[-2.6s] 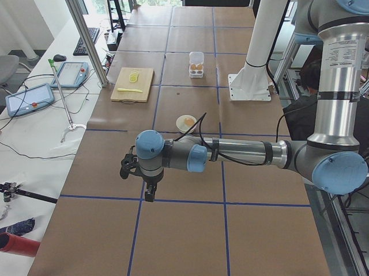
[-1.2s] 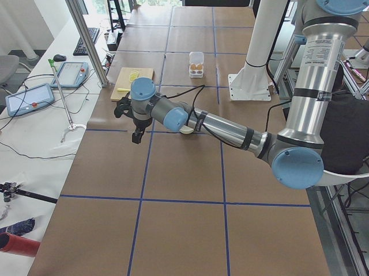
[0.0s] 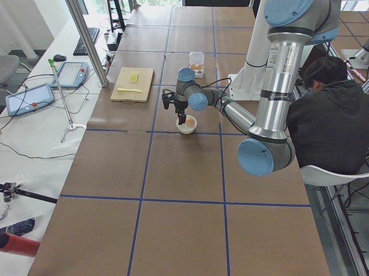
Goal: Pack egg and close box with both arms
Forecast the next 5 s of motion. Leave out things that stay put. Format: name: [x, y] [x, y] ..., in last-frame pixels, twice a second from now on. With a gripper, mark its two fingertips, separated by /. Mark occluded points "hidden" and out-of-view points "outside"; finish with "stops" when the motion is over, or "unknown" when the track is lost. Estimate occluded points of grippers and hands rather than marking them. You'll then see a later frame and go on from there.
brown egg: [189, 122] [189, 122] [189, 122] [189, 122] [189, 122] [189, 122] [188, 121] [187, 118] [185, 115] [186, 104] [190, 85]
robot's left gripper: [180, 124]/[177, 113] [185, 127]/[183, 117] [186, 128]/[184, 118] [189, 128]/[187, 119] [191, 129]/[189, 120] [191, 129]/[190, 121] [191, 129]/[190, 122] [191, 129]/[190, 121] [188, 125]/[186, 118] [183, 109]/[181, 102] [184, 80]/[182, 71]

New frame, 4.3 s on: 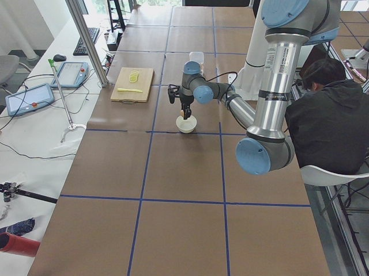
brown egg: [184, 114] [188, 95] [191, 76] [194, 67] [196, 69] [197, 69] [198, 70] hidden hidden [199, 71] [199, 71]
robot's left gripper: [185, 119]/[183, 112] [181, 92]/[179, 84] [190, 72]/[188, 64] [198, 69]/[196, 61] [198, 70]/[196, 62] [198, 71]/[196, 63] [197, 71]/[195, 59] [192, 67]/[190, 55] [182, 69]/[181, 57] [165, 75]/[165, 64] [148, 82]/[150, 71]
robot's right gripper: outside outside outside outside outside outside outside [175, 2]/outside [175, 16]/[178, 13] [182, 34]/[185, 32] [196, 52]/[196, 51]

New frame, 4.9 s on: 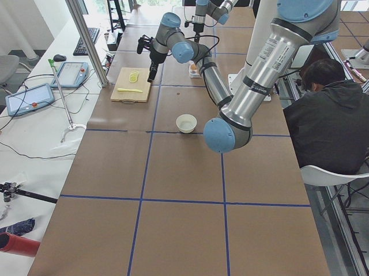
robot's left gripper: [149, 82]/[152, 71] [142, 82]/[145, 71] [141, 86]/[145, 75] [144, 103]/[150, 93] [143, 123]/[152, 112] [129, 150]/[142, 138] [127, 176]/[142, 162] [138, 187]/[151, 170] [145, 200]/[157, 182] [149, 209]/[160, 191] [149, 209]/[159, 190]
robot's right gripper: [195, 51]/[195, 50] [199, 60]/[199, 60] [197, 66]/[197, 66] [195, 65]/[194, 64] [183, 54]/[183, 50] [175, 39]/[173, 31] [177, 16]/[173, 10] [179, 6]/[176, 1] [181, 2]/outside [186, 2]/outside [186, 3]/outside

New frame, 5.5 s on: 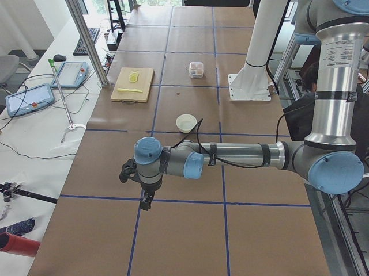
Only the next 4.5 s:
robot's left gripper: [149, 206]/[157, 187] [148, 203]/[155, 183] [147, 199]/[154, 180] [148, 200]/[155, 180] [153, 199]/[159, 179] stops

